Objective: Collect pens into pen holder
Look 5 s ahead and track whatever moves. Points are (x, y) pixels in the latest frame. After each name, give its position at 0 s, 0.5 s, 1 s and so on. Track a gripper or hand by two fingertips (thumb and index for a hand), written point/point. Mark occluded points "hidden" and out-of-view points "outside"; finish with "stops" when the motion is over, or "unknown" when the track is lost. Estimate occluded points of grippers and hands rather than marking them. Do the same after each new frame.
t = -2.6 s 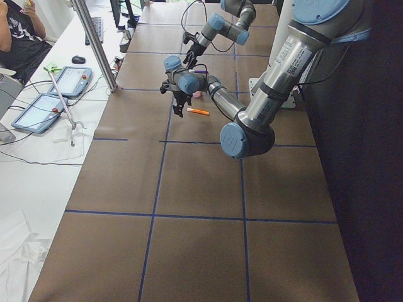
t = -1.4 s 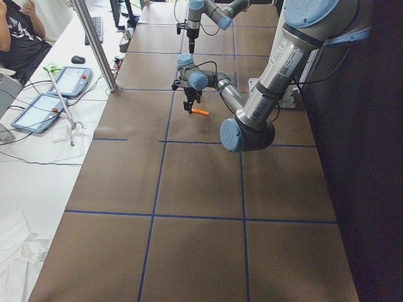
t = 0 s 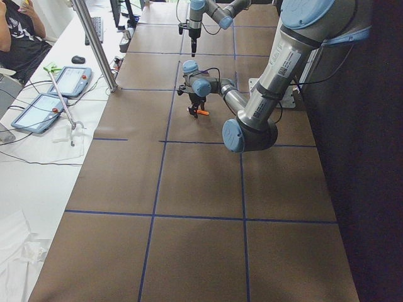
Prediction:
orange pen: (198, 111) (198, 111) (198, 111) (197, 110) (196, 109) (195, 101) (194, 86) hidden hidden hidden hidden
robot's left gripper: (196, 118)/(203, 110) (196, 117)/(202, 110) (197, 116)/(201, 111) (198, 115)/(200, 112) (197, 114)/(199, 112) (192, 104)/(193, 102) (188, 86)/(190, 84) (186, 72)/(188, 70) (184, 66)/(186, 64) stops
robot's right gripper: (193, 57)/(193, 50) (193, 57)/(192, 49) (192, 56)/(192, 49) (192, 55)/(191, 48) (191, 55)/(191, 48) (192, 55)/(192, 48) (197, 61)/(197, 54) (200, 68)/(200, 60) (201, 72)/(200, 64) (202, 73)/(202, 65) (202, 76)/(201, 68)

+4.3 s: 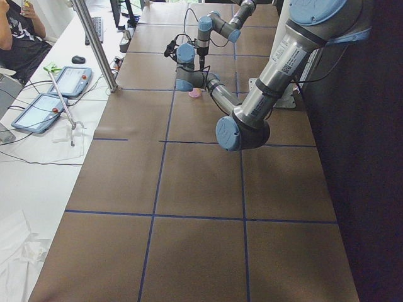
orange pen: hidden hidden hidden hidden (191, 79) hidden hidden hidden (195, 89) stops
human hand on the left: (7, 8)/(4, 3) (9, 9)/(6, 3) (10, 9)/(8, 3) (11, 10)/(8, 4) (12, 10)/(9, 4) (12, 10)/(9, 4) (12, 10)/(9, 4) (10, 10)/(8, 4) (6, 8)/(3, 3) (17, 18)/(17, 16) (32, 30)/(34, 32)
robot's left gripper: (183, 66)/(184, 64) (182, 68)/(184, 65) (184, 68)/(185, 66) (190, 75)/(191, 72) (190, 77)/(192, 75) (190, 76)/(192, 74) (188, 77)/(191, 73) (183, 79)/(192, 68) (176, 75)/(184, 62) (175, 70)/(181, 56) (177, 71)/(183, 56)

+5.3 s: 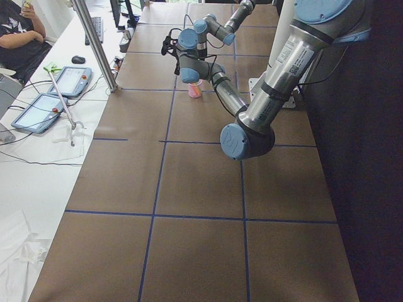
human hand on the right: (26, 8)/(21, 12) (26, 6)/(21, 9) (39, 8)/(37, 13) (53, 11)/(53, 17) (60, 15)/(62, 22) (48, 23)/(49, 31) (36, 32)/(36, 41) (34, 33)/(36, 43) (28, 28)/(27, 35) (15, 16)/(10, 20) (14, 13)/(8, 16)
robot's left gripper: (177, 72)/(183, 57) (177, 72)/(183, 57) (177, 72)/(183, 57) (177, 72)/(183, 57) (177, 72)/(182, 57) (177, 72)/(182, 57) (177, 72)/(182, 57) (178, 82)/(183, 67) (174, 102)/(176, 87) (164, 136)/(169, 121) (149, 175)/(158, 159)
robot's right gripper: (203, 75)/(203, 67) (203, 75)/(203, 68) (203, 75)/(203, 70) (203, 75)/(203, 71) (203, 74)/(203, 71) (203, 73)/(203, 72) (198, 68)/(198, 67) (190, 62)/(190, 61) (183, 59)/(183, 58) (182, 62)/(182, 61) (184, 69)/(184, 67)

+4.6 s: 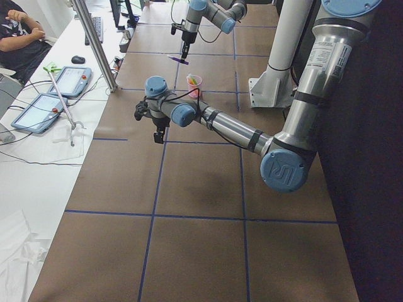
purple pen: (178, 60) (182, 63) (186, 66) (189, 71) (192, 78) (195, 84) stops
human hand on the left: (40, 31)/(45, 35) (41, 31)/(46, 35) (41, 31)/(46, 35) (42, 31)/(47, 35) (42, 31)/(47, 35) (40, 30)/(45, 34) (32, 24)/(37, 27) (24, 18)/(29, 20) (20, 13)/(24, 14) (18, 9)/(22, 8) (18, 9)/(22, 7)
human hand on the right: (13, 14)/(6, 17) (14, 13)/(9, 16) (16, 12)/(11, 15) (18, 11)/(14, 14) (19, 12)/(15, 15) (19, 13)/(15, 16) (18, 14)/(13, 17) (16, 15)/(11, 19) (15, 12)/(9, 15) (14, 7)/(8, 7) (13, 6)/(7, 5)
robot's left gripper: (161, 143)/(167, 128) (147, 183)/(157, 166) (144, 200)/(155, 182) (143, 200)/(154, 182) (142, 202)/(153, 183) (141, 202)/(153, 184) (140, 209)/(152, 190) (138, 227)/(151, 206) (138, 235)/(151, 213) (140, 241)/(152, 218) (141, 244)/(152, 221)
robot's right gripper: (182, 63)/(182, 62) (185, 70)/(185, 69) (191, 75)/(191, 73) (192, 74)/(192, 72) (193, 75)/(193, 74) (194, 77)/(193, 71) (187, 68)/(186, 60) (182, 44)/(180, 36) (184, 23)/(182, 17) (188, 10)/(185, 5) (192, 1)/outside

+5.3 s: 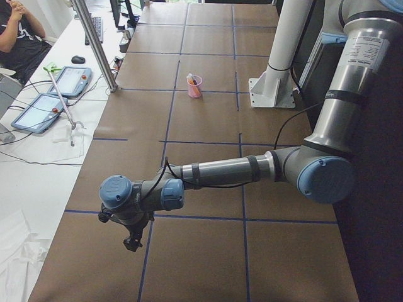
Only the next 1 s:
robot's left gripper: (141, 245)/(152, 221) (143, 248)/(154, 224) (161, 251)/(170, 227)

